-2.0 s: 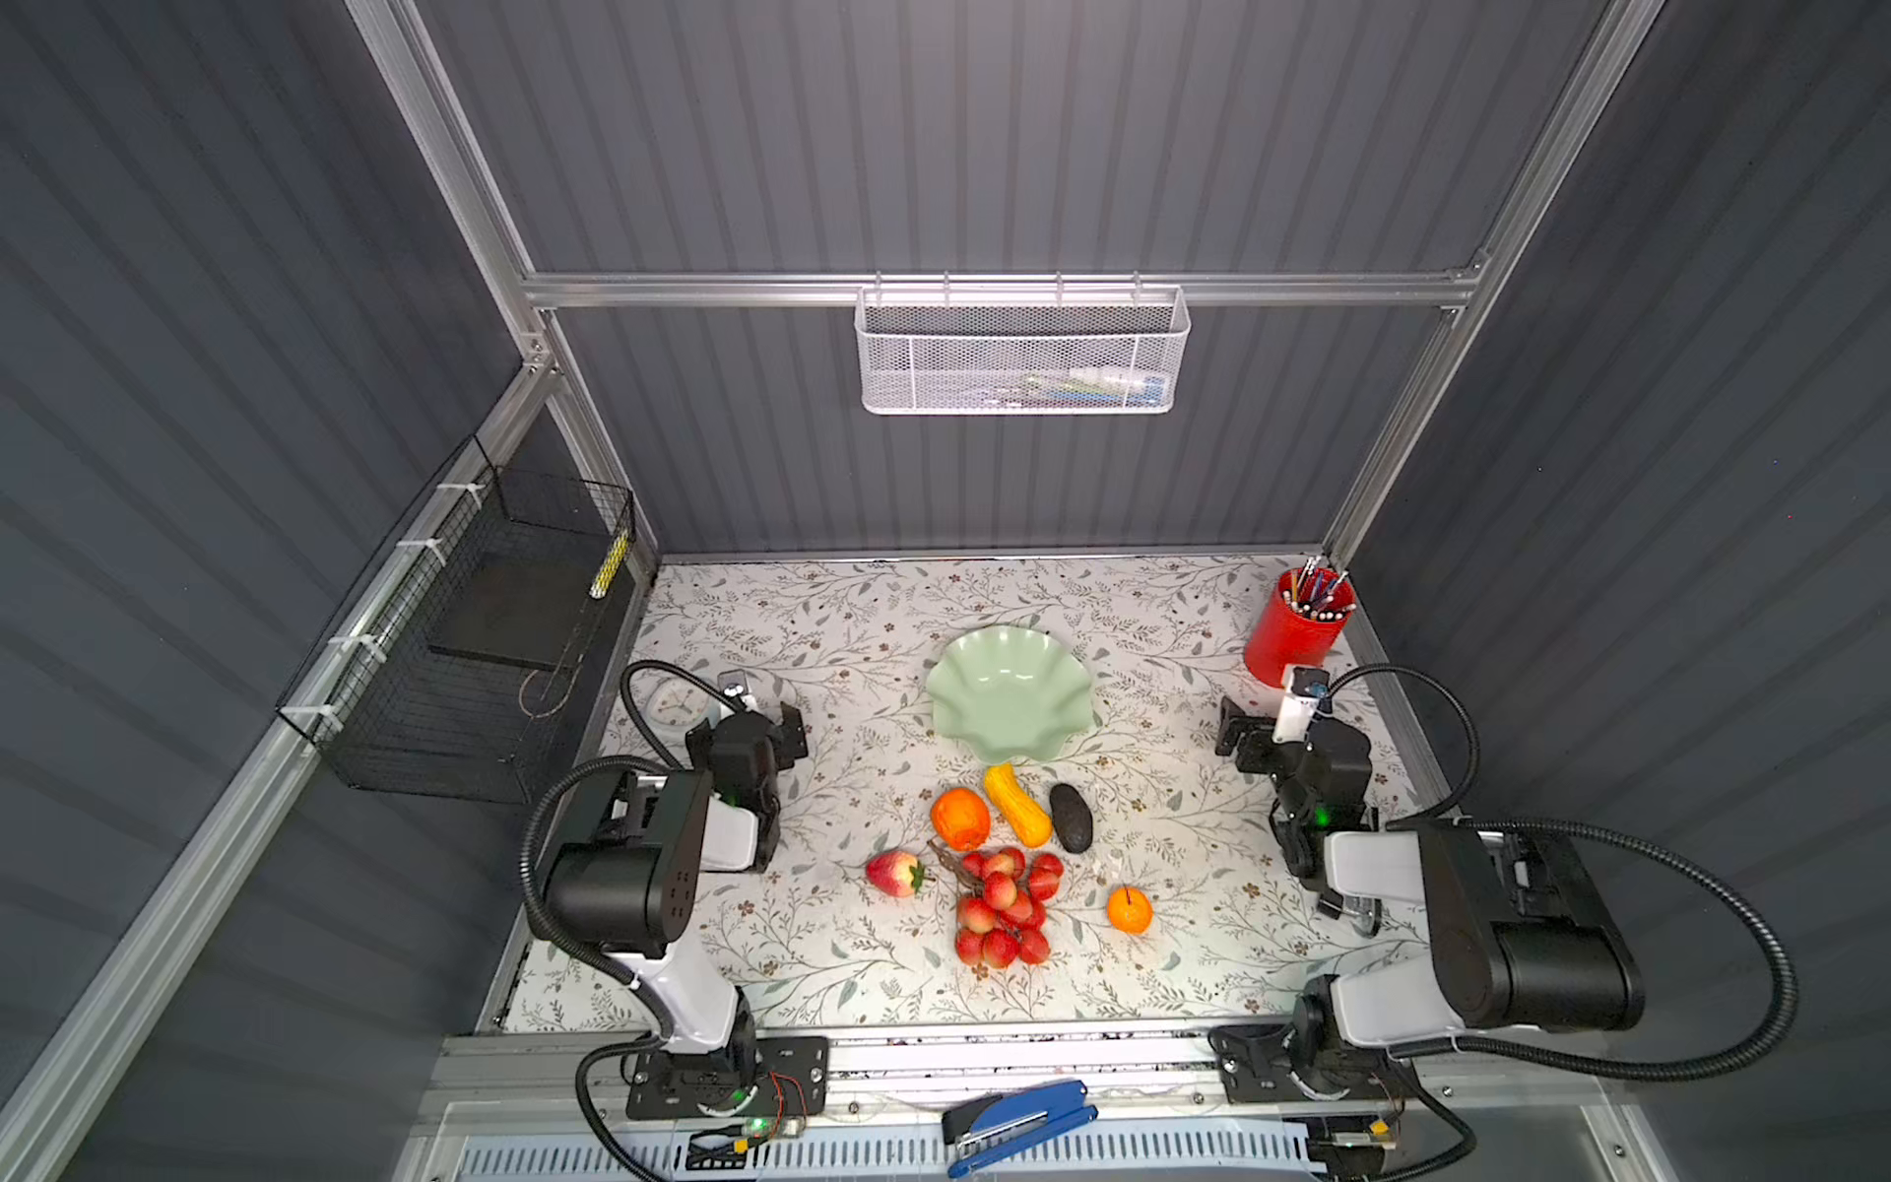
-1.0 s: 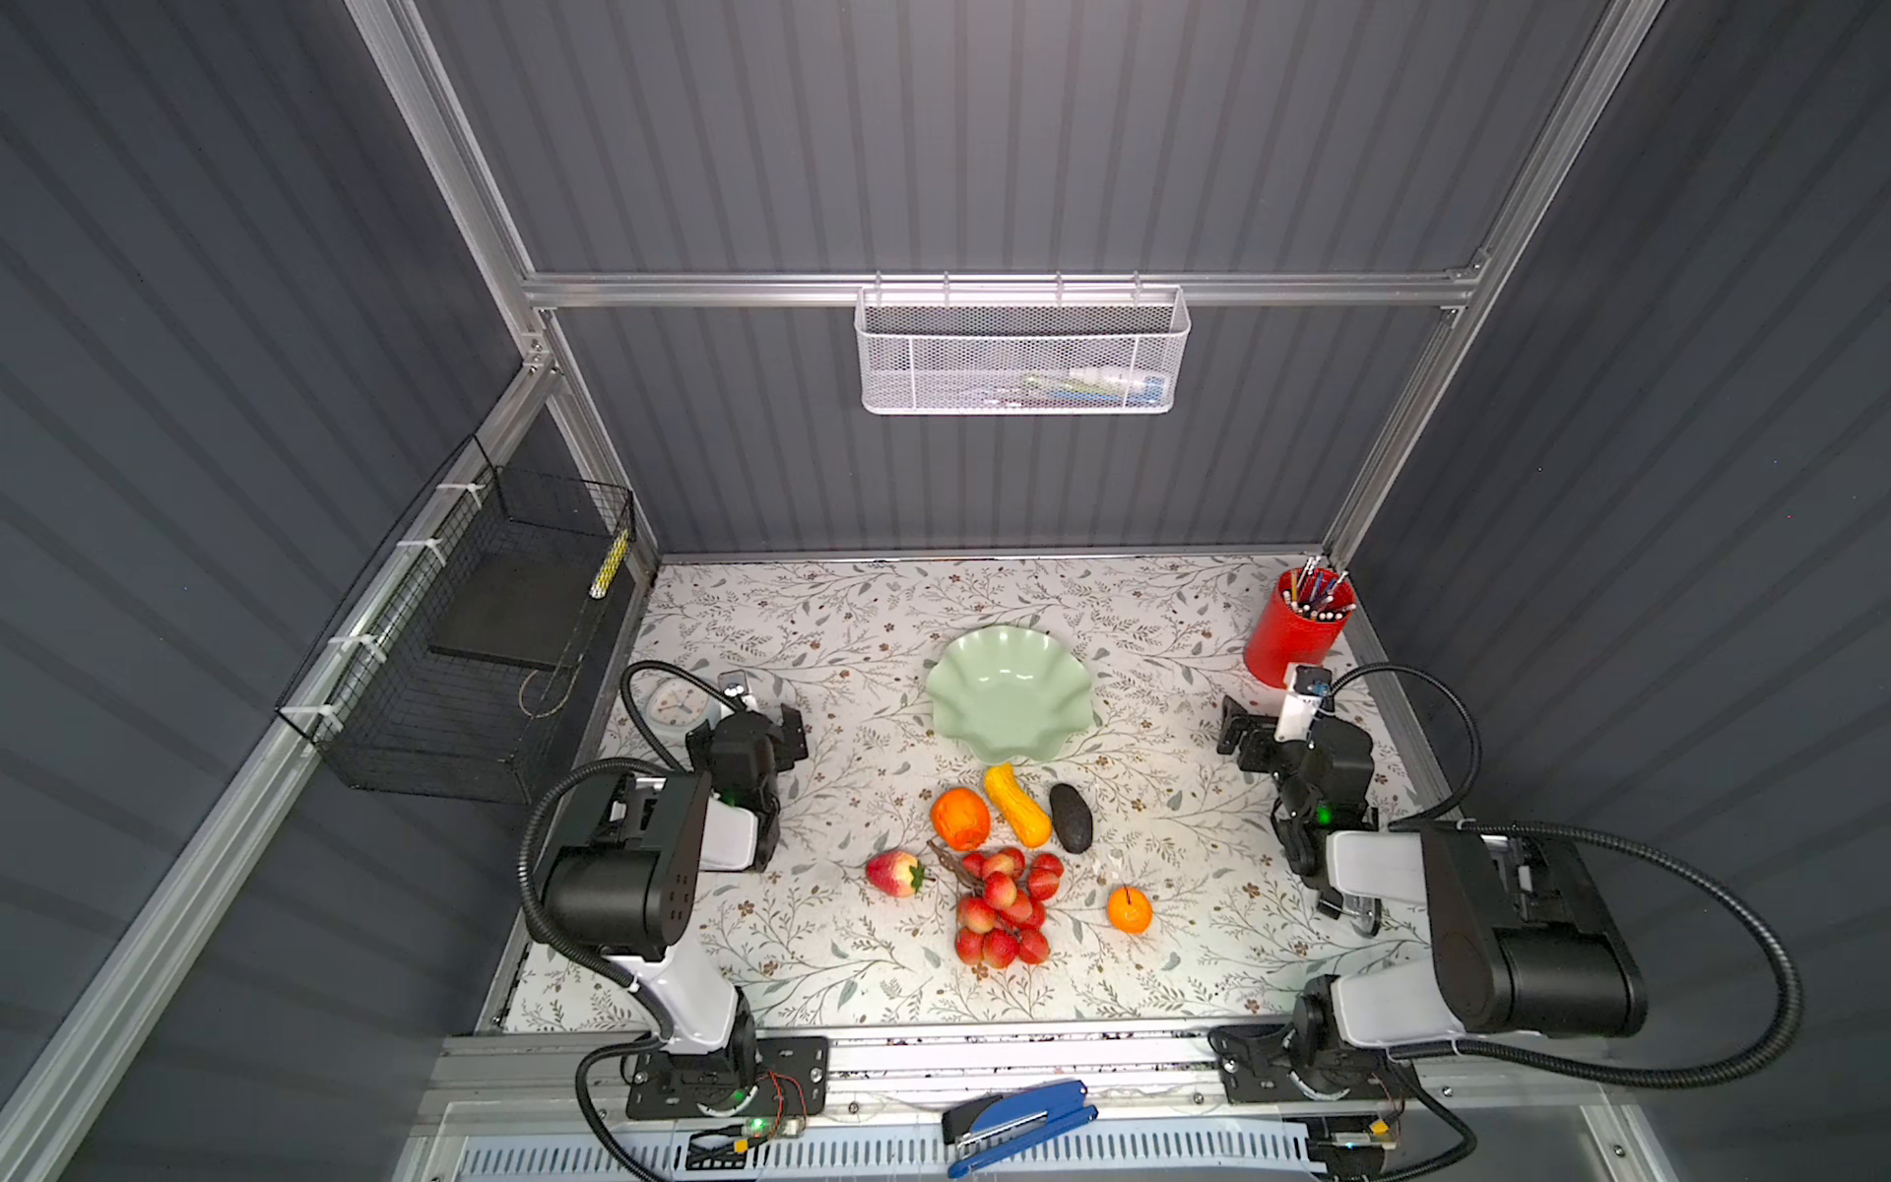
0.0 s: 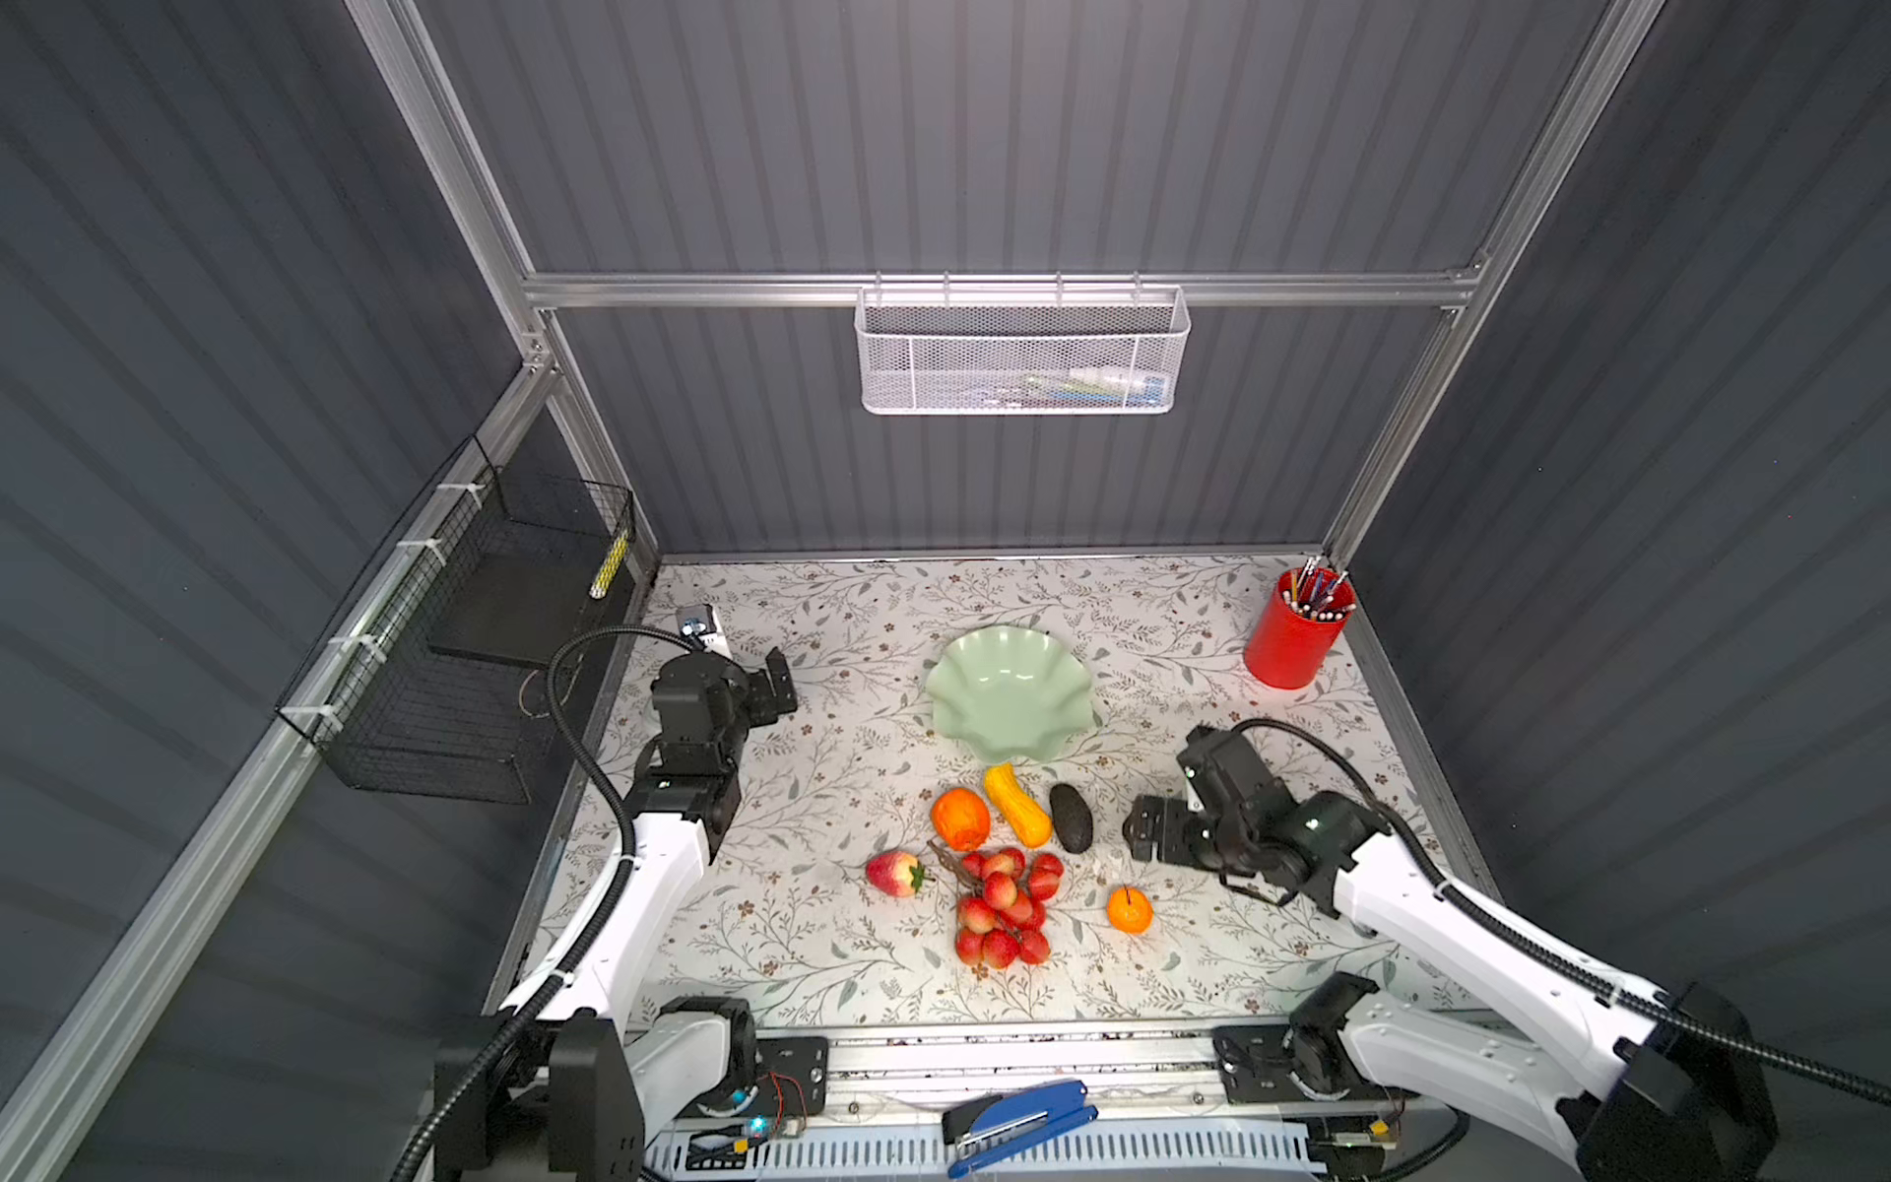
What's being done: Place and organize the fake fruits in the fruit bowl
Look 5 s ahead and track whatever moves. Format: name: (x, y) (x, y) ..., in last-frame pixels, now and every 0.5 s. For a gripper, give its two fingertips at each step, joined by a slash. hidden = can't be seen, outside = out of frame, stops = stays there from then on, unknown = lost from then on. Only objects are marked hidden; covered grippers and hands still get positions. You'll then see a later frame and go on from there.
small orange tangerine: (1129, 907) (1129, 907) hidden hidden (1042, 683) stops
left gripper: (680, 668)/(777, 650) (680, 668)/(775, 650) (680, 668)/(774, 650) (680, 668)/(777, 653) (680, 668)/(777, 651) (703, 672)/(789, 664) (866, 739)/(869, 787) (913, 834)/(918, 887) (915, 835)/(915, 882) (941, 723)/(941, 767) (1011, 669)/(1002, 708)
right gripper: (1132, 857)/(1138, 798) (1111, 901)/(1114, 845) (1110, 881)/(1113, 832) (1034, 713)/(1034, 671) (1021, 690)/(1018, 648) (1012, 669)/(1007, 622) (1079, 688)/(1082, 635) (1085, 677)/(1091, 624) (1088, 678)/(1097, 625) (1093, 711)/(1101, 660) (1082, 817)/(1088, 761)

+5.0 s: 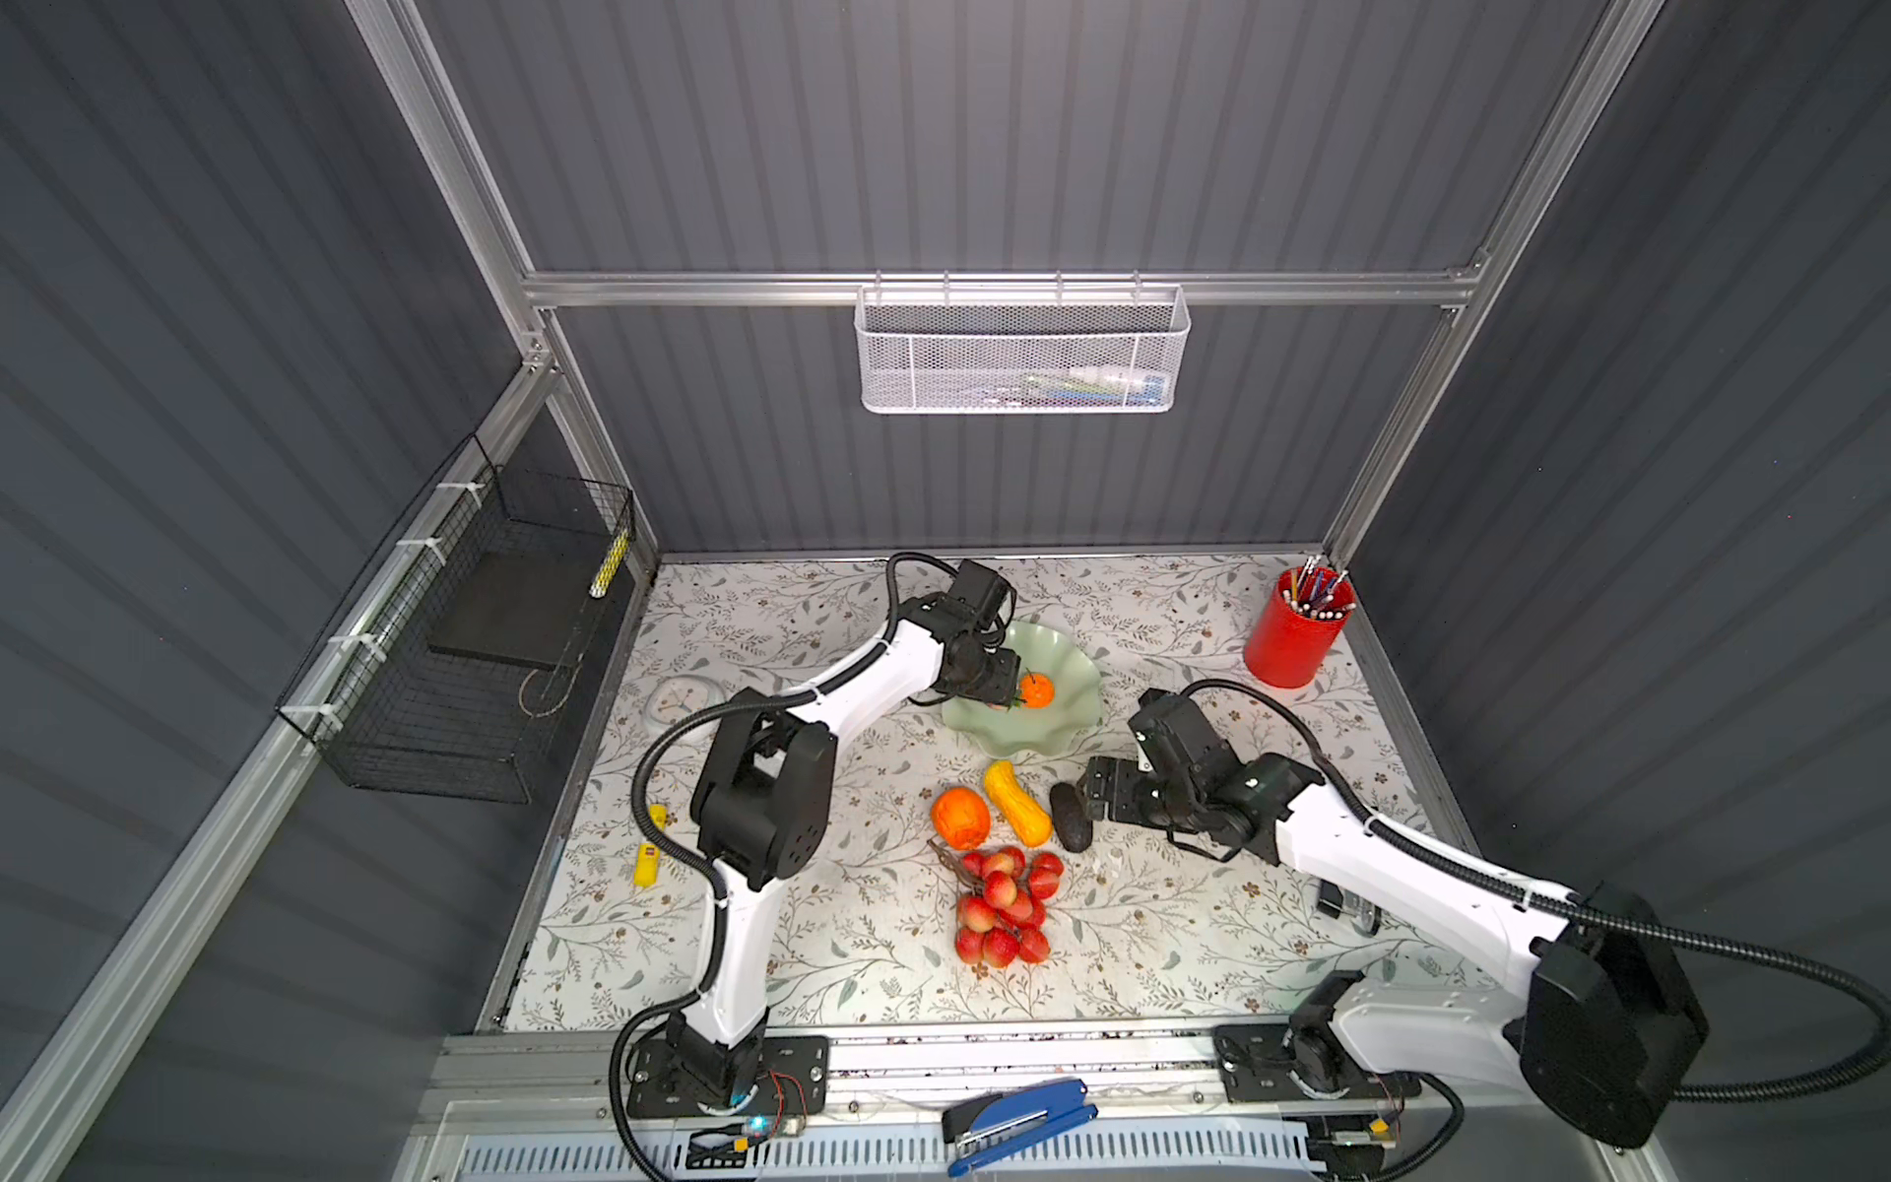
small orange tangerine: (1034, 691) (1033, 692) (1031, 694) (1031, 694) (1031, 694) (1004, 681) (996, 677) (996, 677) (998, 677) (1001, 675) (1011, 668)
dark avocado: (1070, 816) (1070, 817) (1069, 814) (1067, 751) (1064, 688) (1046, 684) stops
large orange: (960, 819) (960, 819) (960, 819) (960, 819) (960, 819) (960, 819) (960, 820) (947, 794) (964, 734) (981, 686) (993, 689)
left gripper: (1011, 668)/(1002, 706) (999, 654)/(991, 699) (963, 608)/(963, 667) (952, 680)/(958, 736) (941, 753)/(952, 806) (960, 760)/(972, 811) (968, 779)/(970, 825) (962, 761)/(959, 808) (981, 701)/(974, 747) (989, 635)/(982, 682) (924, 610)/(932, 668)
right gripper: (1084, 816)/(1090, 759) (1065, 827)/(1070, 775) (1060, 823)/(1063, 779) (1058, 759)/(1059, 716) (1055, 694)/(1055, 653) (1053, 638)/(1059, 590) (1083, 639)/(1093, 587) (1097, 662)/(1109, 608) (1102, 716)/(1112, 661) (1086, 771)/(1092, 715) (1007, 814)/(1003, 759)

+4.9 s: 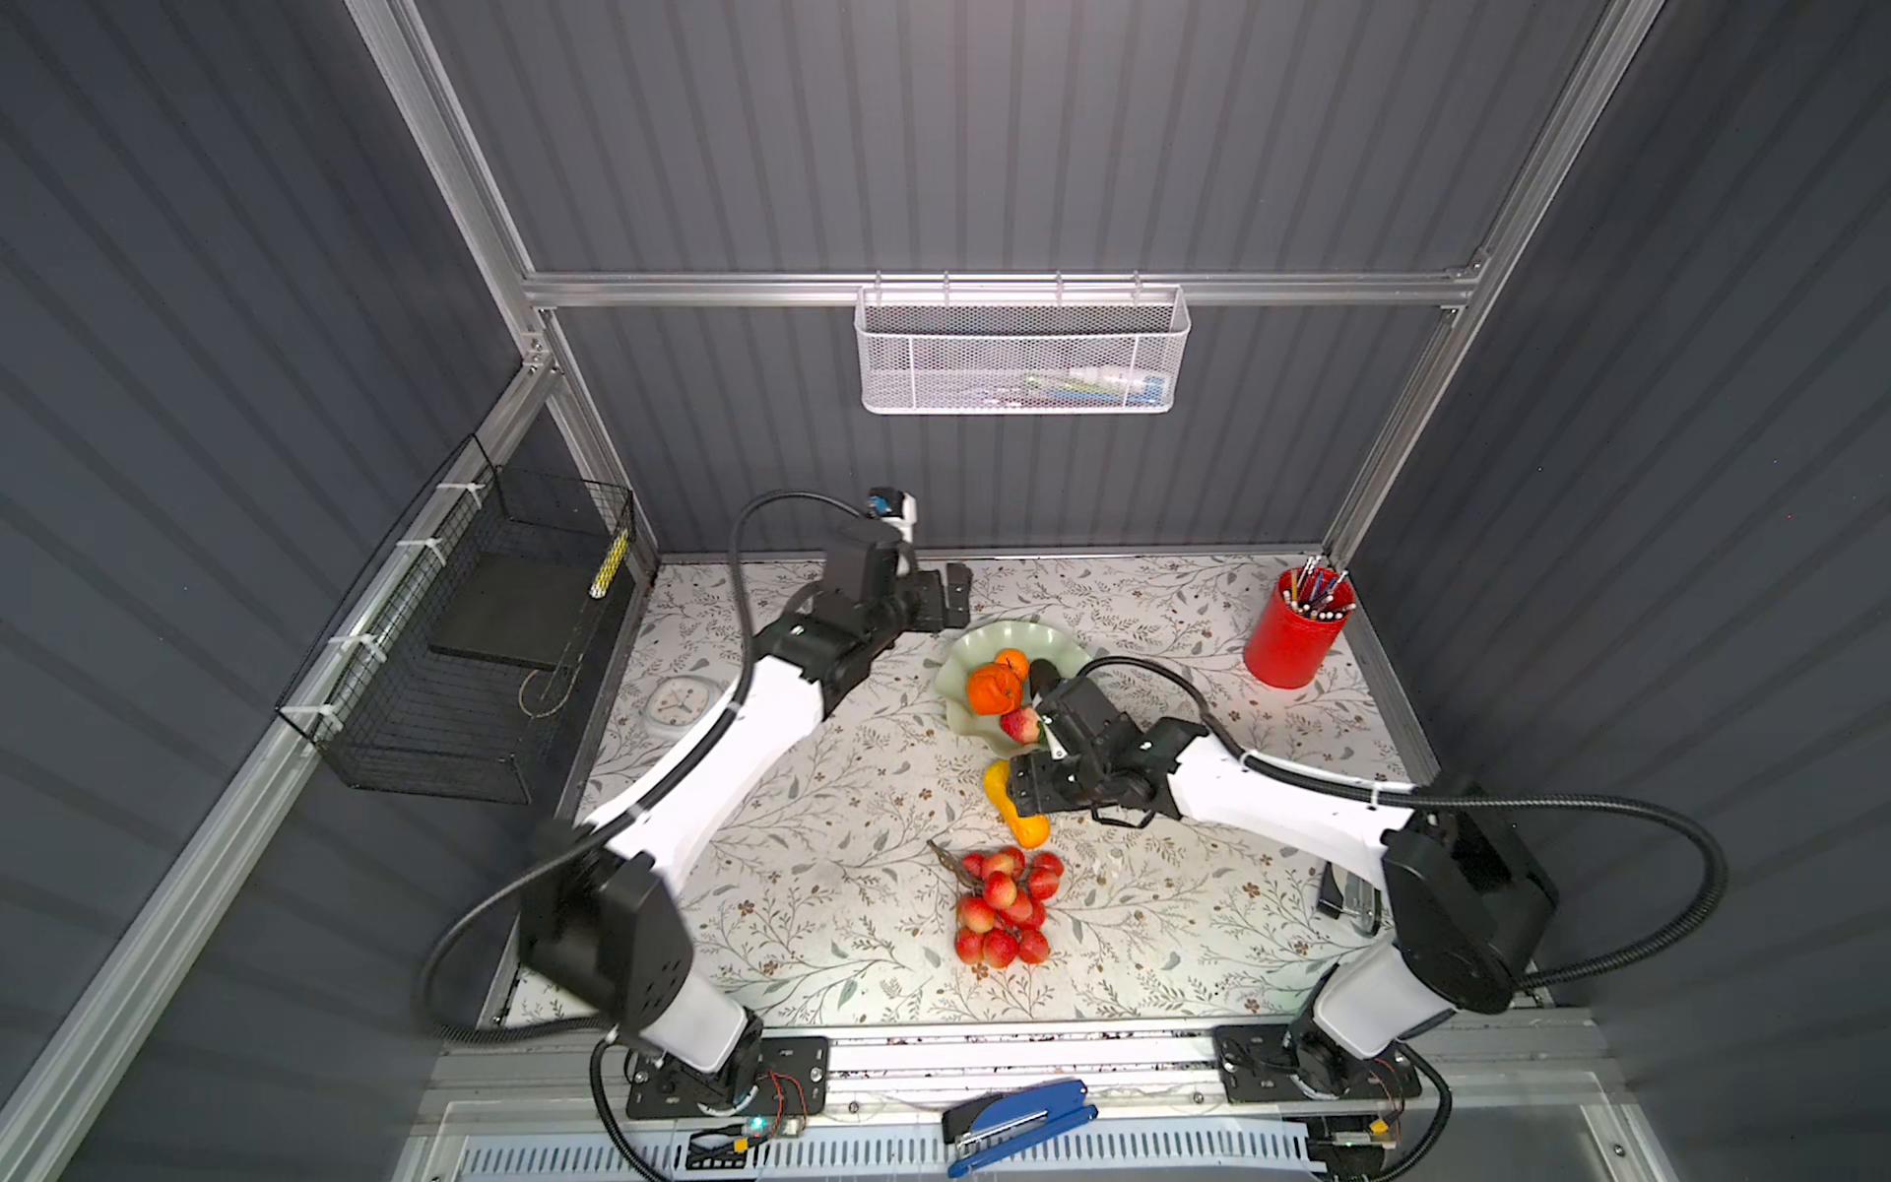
long yellow fruit: (1016, 804) (1021, 805) (1059, 813) (1100, 770) (1085, 702) (1055, 687) (1041, 685) stops
left gripper: (963, 567)/(963, 626) (837, 710)/(861, 765) (841, 737)/(867, 789) (842, 742)/(869, 793) (827, 753)/(853, 803) (819, 761)/(846, 811) (859, 777)/(888, 820) (907, 795)/(935, 832) (938, 815)/(958, 844) (949, 829)/(959, 849) (975, 789)/(979, 804)
right gripper: (1016, 816)/(1013, 759) (993, 811)/(987, 761) (1037, 817)/(1031, 769) (1084, 777)/(1080, 728) (1068, 700)/(1067, 654) (1035, 681)/(1032, 639) (1078, 666)/(1081, 617) (1110, 676)/(1119, 623) (1112, 694)/(1123, 641) stops

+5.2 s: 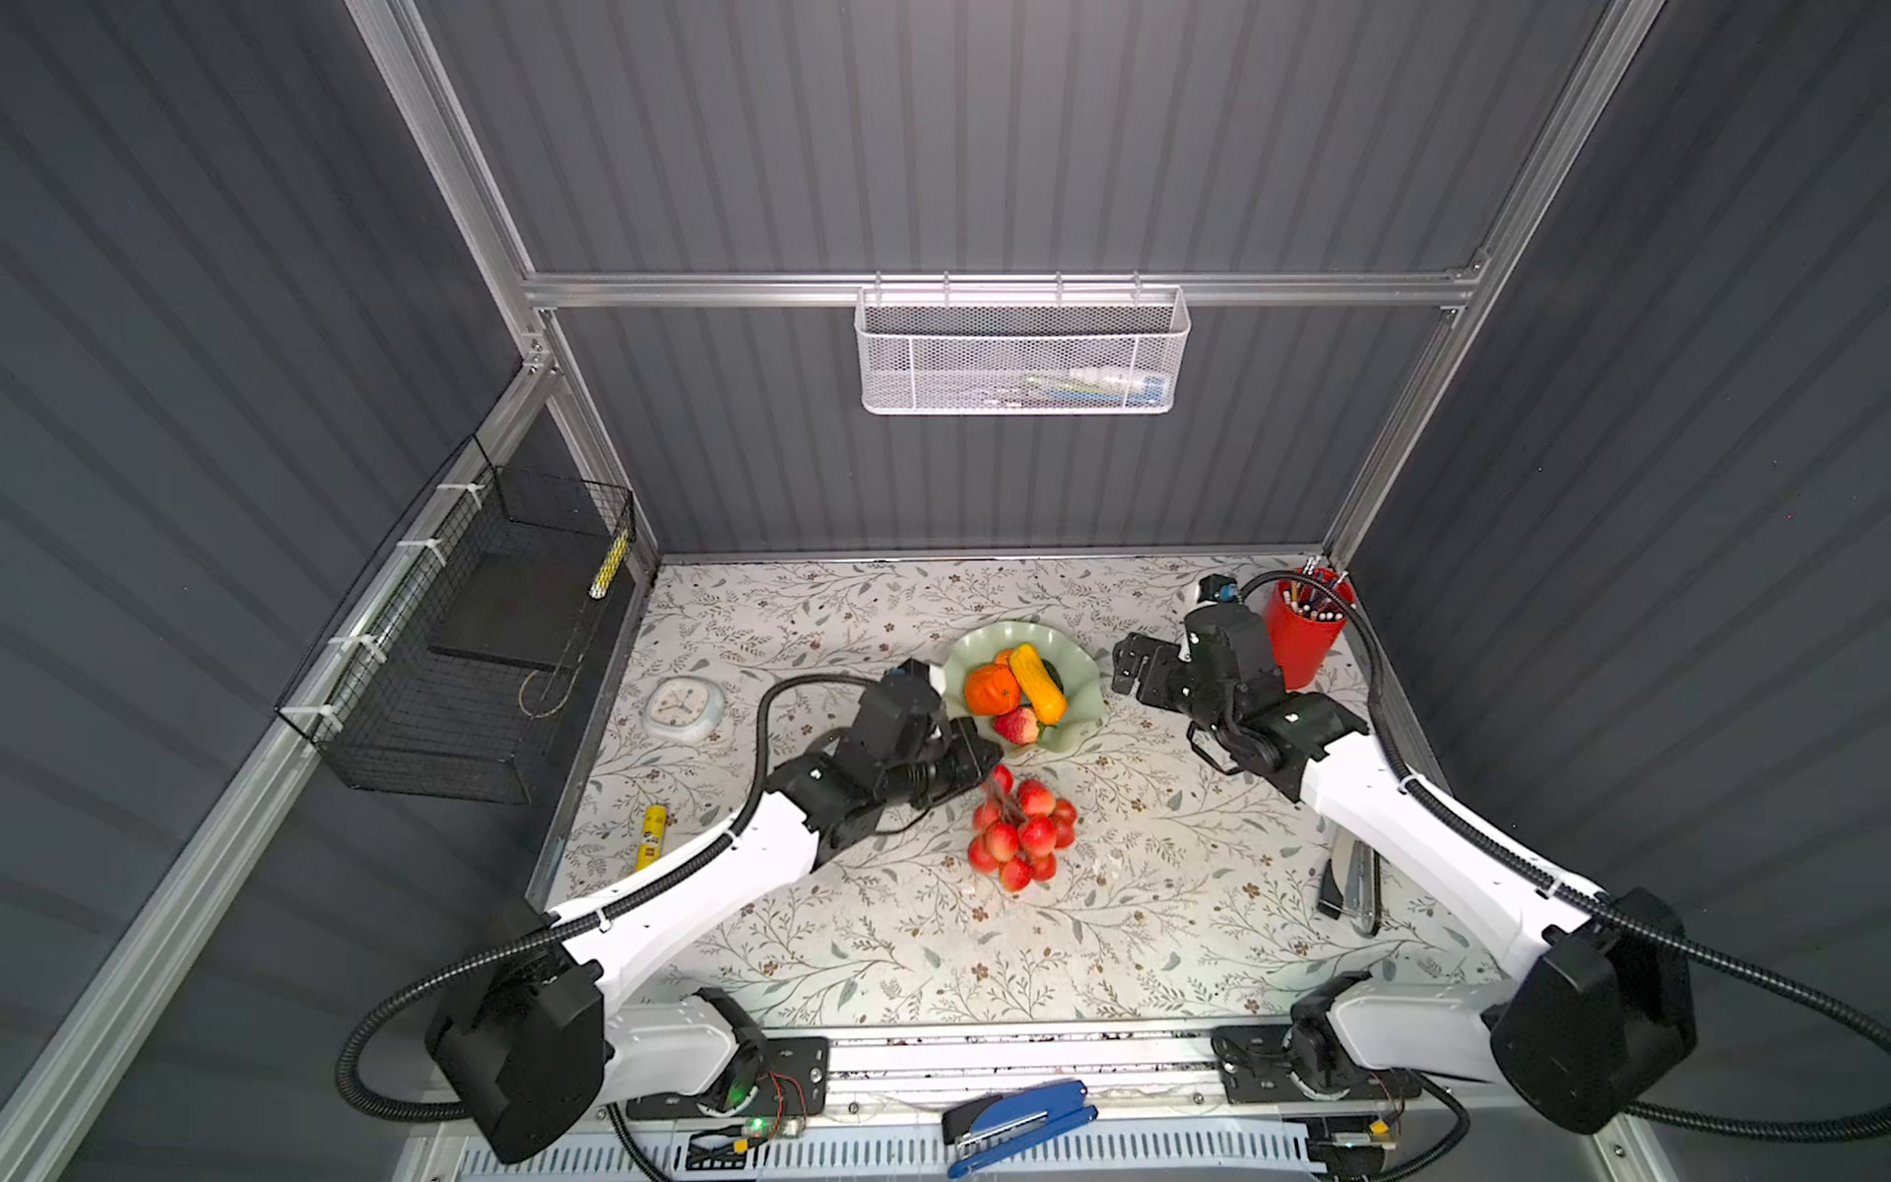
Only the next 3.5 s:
bunch of red lychees: (1019, 827) (1046, 689) (1025, 691) stops
left gripper: (993, 748)/(996, 762) (1028, 609)/(1031, 621) (1002, 618)/(1002, 629) (992, 613)/(996, 631) (950, 595)/(982, 620) (781, 663)/(862, 655) (710, 704)/(801, 689) (703, 691)/(792, 677)
right gripper: (1114, 689)/(1126, 635) (1149, 677)/(1158, 624) (1170, 677)/(1182, 624) (1174, 677)/(1182, 624) (1184, 689)/(1194, 636) (1219, 742)/(1231, 693) stops

